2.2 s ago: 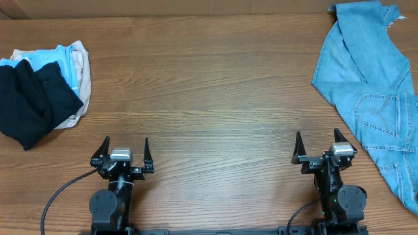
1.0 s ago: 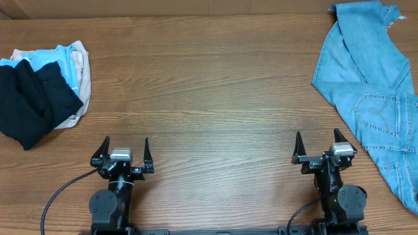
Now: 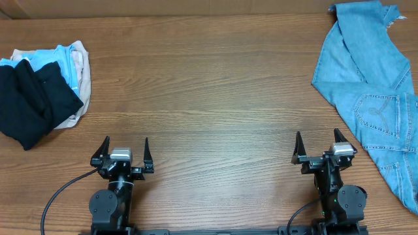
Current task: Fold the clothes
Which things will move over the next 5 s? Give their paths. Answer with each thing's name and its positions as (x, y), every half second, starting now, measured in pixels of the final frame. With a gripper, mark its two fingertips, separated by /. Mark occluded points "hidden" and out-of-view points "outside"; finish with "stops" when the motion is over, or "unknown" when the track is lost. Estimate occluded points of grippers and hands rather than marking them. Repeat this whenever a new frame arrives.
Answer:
robot's left gripper: (110, 137)/(146, 139) (110, 137)/(146, 139) (110, 137)/(146, 139) (110, 137)/(146, 138) (107, 139)/(143, 138) (100, 124)/(139, 123) (108, 112)/(146, 112) (111, 110)/(148, 110) (111, 110)/(147, 109) (111, 111)/(147, 108) (110, 106)/(147, 104)
robot's right gripper: (298, 133)/(334, 130) (298, 132)/(334, 130) (299, 132)/(335, 130) (302, 130)/(338, 129) (310, 129)/(346, 132) (312, 108)/(348, 113) (330, 70)/(363, 82) (404, 70)/outside outside outside outside

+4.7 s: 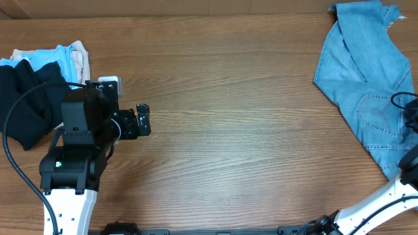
blue jeans: (379, 97) (378, 94) (366, 81) (319, 88) (307, 89) (307, 89) (298, 82) (284, 77) (268, 74) (251, 71) (248, 70)
robot's left gripper: (111, 111)/(147, 108) (110, 104)/(147, 102) (108, 96)/(146, 94) (106, 87)/(144, 86) (130, 90)/(162, 88) (185, 109)/(210, 105) (196, 100)/(197, 99) (107, 49)/(129, 33) (187, 61)/(217, 60) (210, 74)/(238, 75) (218, 78)/(218, 78)
robot's right gripper: outside outside (322, 85)/(322, 85) (210, 75)/(226, 73) (298, 57)/(330, 66) (339, 66)/(371, 83) (337, 70)/(369, 87) (336, 71)/(369, 88) (334, 77)/(367, 93) (329, 85)/(362, 102) (329, 85)/(362, 101)

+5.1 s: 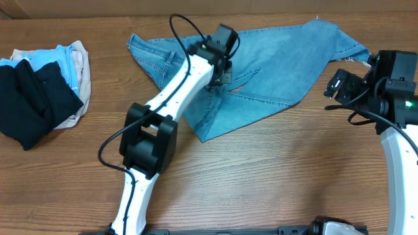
blue jeans: (248, 70) (235, 69) (218, 83) (217, 84) (217, 84) (218, 84) (224, 86) (233, 91) stops
robot's left gripper: (212, 77)/(212, 77) (123, 90)/(124, 90) (125, 113)/(125, 113) (143, 100)/(143, 100) (154, 101)/(154, 101) (153, 101)/(154, 101) (152, 100)/(152, 100) stops
robot's right gripper: (329, 83)/(362, 100) (320, 81)/(350, 96) (317, 77)/(346, 92) (309, 72)/(335, 85) (302, 62)/(325, 74) (315, 68)/(315, 68) (347, 92)/(348, 92) (363, 76)/(377, 85) (368, 129)/(389, 147) (353, 151)/(370, 170) (360, 161)/(360, 161)

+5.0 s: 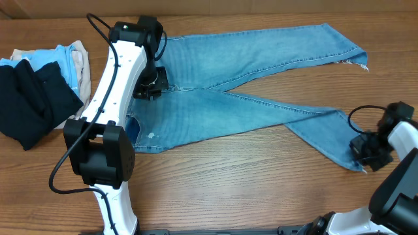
blue jeans: (235, 93) (250, 99) (246, 101) (242, 104) (228, 119) (223, 122) stops
robot's left gripper: (150, 99)/(154, 99) (147, 100)/(157, 99) (155, 119)/(163, 117) (155, 145)/(161, 143) (128, 166)/(133, 163) (124, 149)/(132, 145) (127, 147)/(135, 144) stops
robot's right gripper: (360, 161)/(360, 161) outside outside (417, 134)/(417, 135) (409, 139)/outside (379, 88)/(391, 102) (331, 77)/(341, 89) (340, 70)/(346, 78) (347, 54)/(348, 54) (356, 73)/(374, 82) (372, 76)/(390, 91)

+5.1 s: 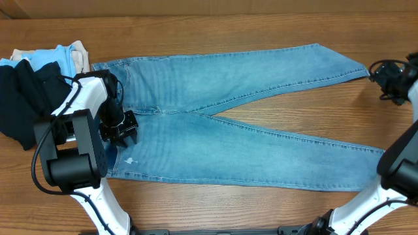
robot's left gripper: (127, 147)/(136, 143) (127, 146)/(136, 142) (127, 146)/(136, 142) (127, 146)/(136, 142) (127, 146)/(136, 142) (124, 133)/(132, 129) (107, 126)/(121, 121) (103, 145)/(119, 137) (100, 172)/(118, 156) (99, 174)/(112, 159) (108, 161)/(109, 160)
robot's right gripper: (372, 76)/(388, 91) (350, 68)/(362, 81) (360, 62)/(360, 62) (393, 50)/(404, 60) (387, 81)/(403, 94) (394, 81)/(414, 97) (388, 92)/(417, 118) (367, 113)/(390, 145) (368, 145)/(381, 178) (366, 147)/(380, 181) (366, 150)/(380, 184)

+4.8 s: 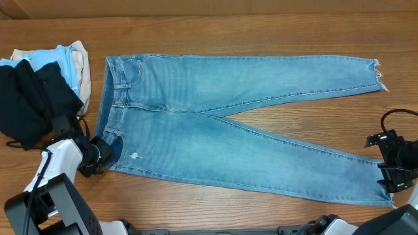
blue jeans: (232, 123) (232, 123) (232, 123) (232, 124) (231, 125) (232, 119) (233, 122) (234, 119) (228, 119) (224, 118) (223, 117)
robot's left gripper: (105, 164)/(110, 159) (107, 162)/(108, 161) (105, 162)/(106, 161) (106, 163)/(107, 161) (106, 165)/(108, 164) (98, 158)/(99, 157) (95, 165)/(96, 164) (81, 157)/(82, 156) (89, 139)/(91, 137) (94, 135)/(96, 134) (93, 136)/(93, 135)
robot's right gripper: (366, 148)/(380, 181) (378, 160)/(387, 196) (376, 175)/(377, 206) (375, 188)/(374, 212) (377, 200)/(377, 201) (404, 180)/(404, 180) outside outside (412, 107)/(412, 107) (391, 86)/(391, 86) (378, 83)/(378, 83)

